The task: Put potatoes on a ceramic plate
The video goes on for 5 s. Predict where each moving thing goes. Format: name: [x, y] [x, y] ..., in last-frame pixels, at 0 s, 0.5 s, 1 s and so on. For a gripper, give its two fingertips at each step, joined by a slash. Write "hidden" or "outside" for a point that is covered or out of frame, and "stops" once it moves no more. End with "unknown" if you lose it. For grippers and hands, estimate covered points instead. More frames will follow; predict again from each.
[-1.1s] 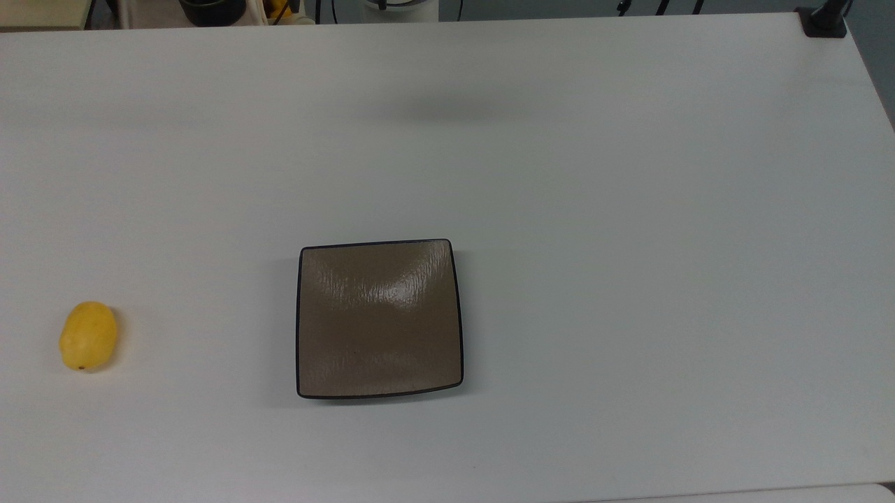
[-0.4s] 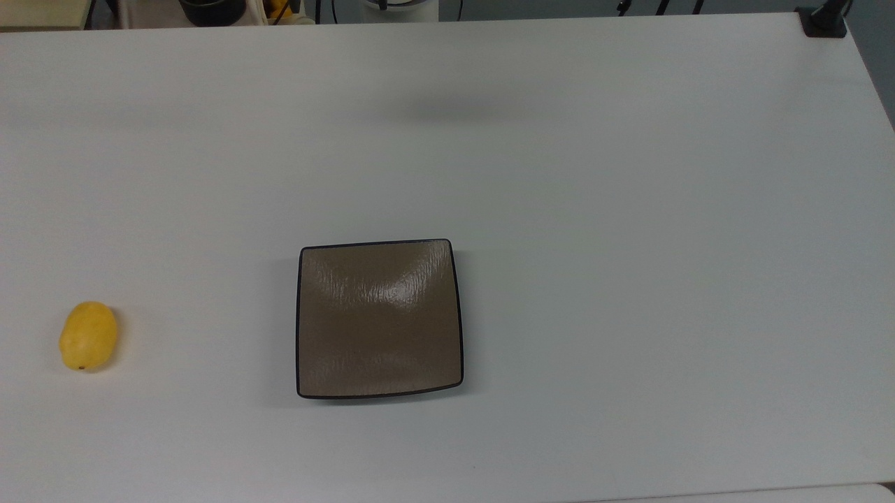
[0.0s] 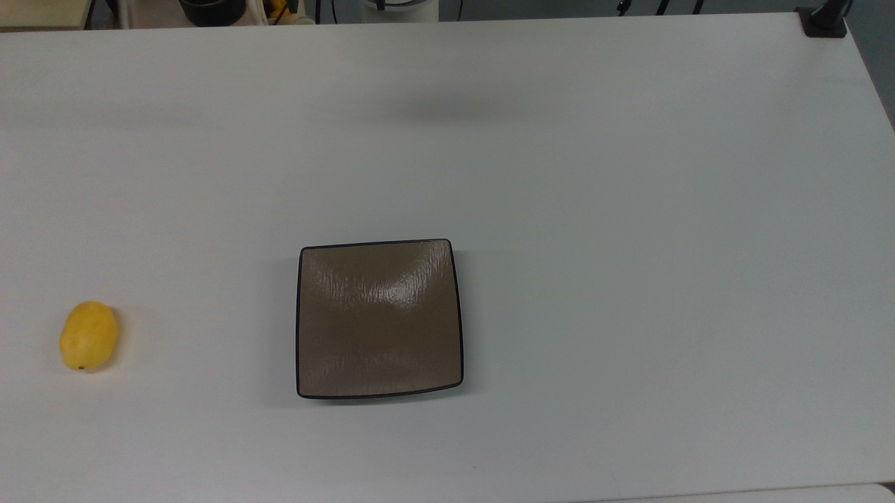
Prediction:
yellow potato: [89, 335] [89, 335] [89, 335] [89, 335] [89, 335] [89, 335] [89, 335] [89, 335] [82, 335] [69, 330] [46, 261]
gripper: [297, 9]/[377, 6] [261, 39]/[342, 40] [144, 100]/[227, 114] [36, 174]/[113, 200] [11, 232]/[77, 259] [31, 287]/[94, 313] [47, 310]/[109, 333] [63, 321]/[123, 343] [75, 333]/[115, 347] [55, 330]/[97, 344] [19, 261]/[68, 275]

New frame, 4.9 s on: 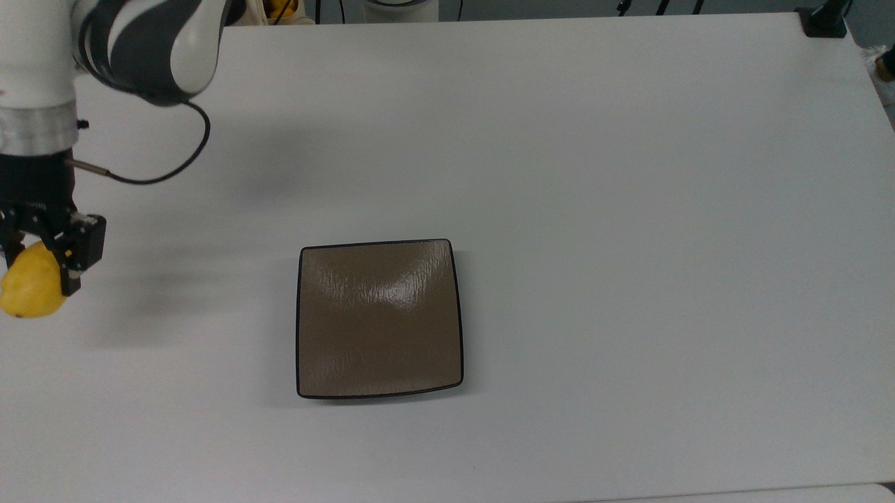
yellow potato: [35, 278] [107, 193] [245, 185] [335, 240] [367, 304] [378, 319] [382, 308] [371, 302] stops
gripper: [20, 280]/[68, 295] [94, 186]/[147, 194] [222, 186]/[276, 187] [317, 241]/[367, 243] [349, 308]/[396, 311] [357, 325]/[401, 328] [348, 315]/[412, 319] [334, 276]/[404, 280] [299, 94]/[376, 96] outside [332, 6]/[411, 4]

